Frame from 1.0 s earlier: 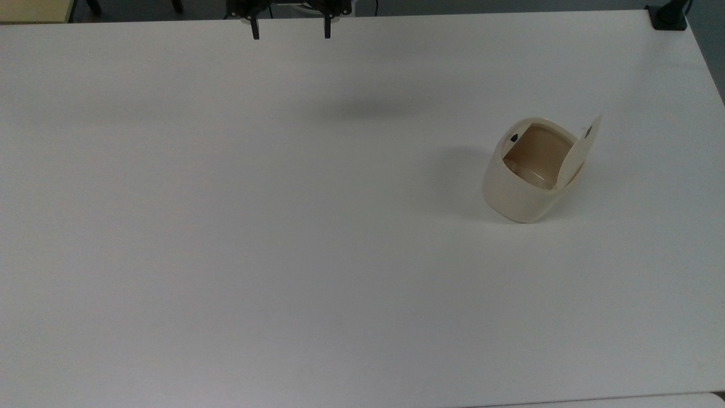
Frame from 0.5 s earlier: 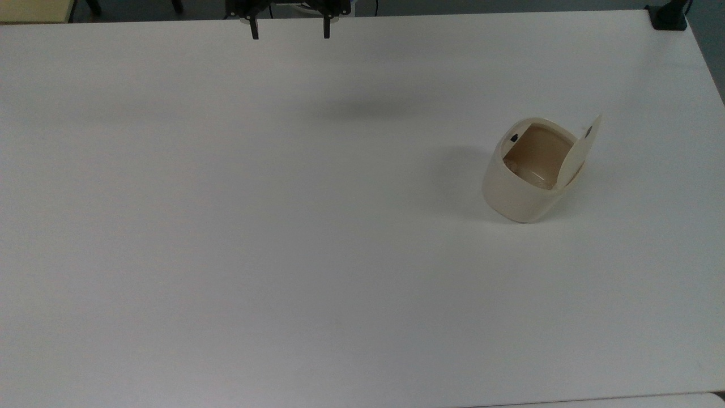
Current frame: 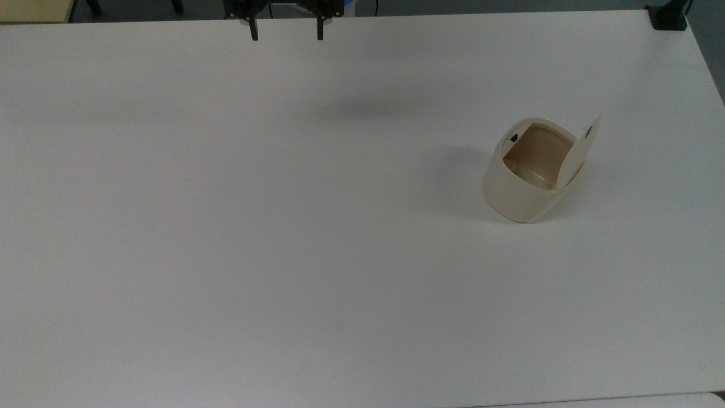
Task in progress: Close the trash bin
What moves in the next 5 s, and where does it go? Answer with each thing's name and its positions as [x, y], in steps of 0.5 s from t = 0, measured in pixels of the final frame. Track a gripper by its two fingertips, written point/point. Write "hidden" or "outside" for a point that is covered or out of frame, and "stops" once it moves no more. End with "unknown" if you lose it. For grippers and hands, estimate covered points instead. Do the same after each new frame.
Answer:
beige trash bin lid: [578, 154] [578, 154] [578, 154] [578, 154] [578, 154] [578, 154] [578, 154] [577, 154] [573, 154] [562, 153] [551, 154]
gripper: [259, 36]/[318, 36] [285, 42]/[293, 42] [292, 45]/[293, 45] [380, 77]/[381, 76] [488, 104]/[488, 104] [586, 130]/[586, 130] [614, 137]/[614, 137] [603, 137]/[603, 137] [597, 136]/[597, 136] [570, 135]/[570, 134] [546, 137]/[547, 137]

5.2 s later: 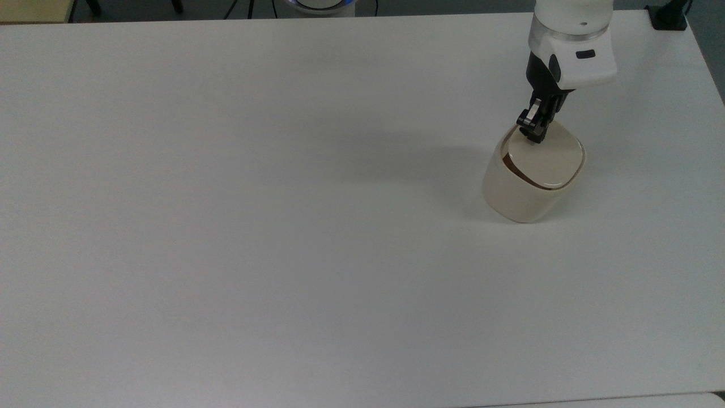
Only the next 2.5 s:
gripper: [538, 141]/[539, 141] [529, 145]/[530, 144] [529, 145]/[529, 145] [509, 129]/[510, 129] [379, 68]/[379, 68] [291, 40]/[292, 40]

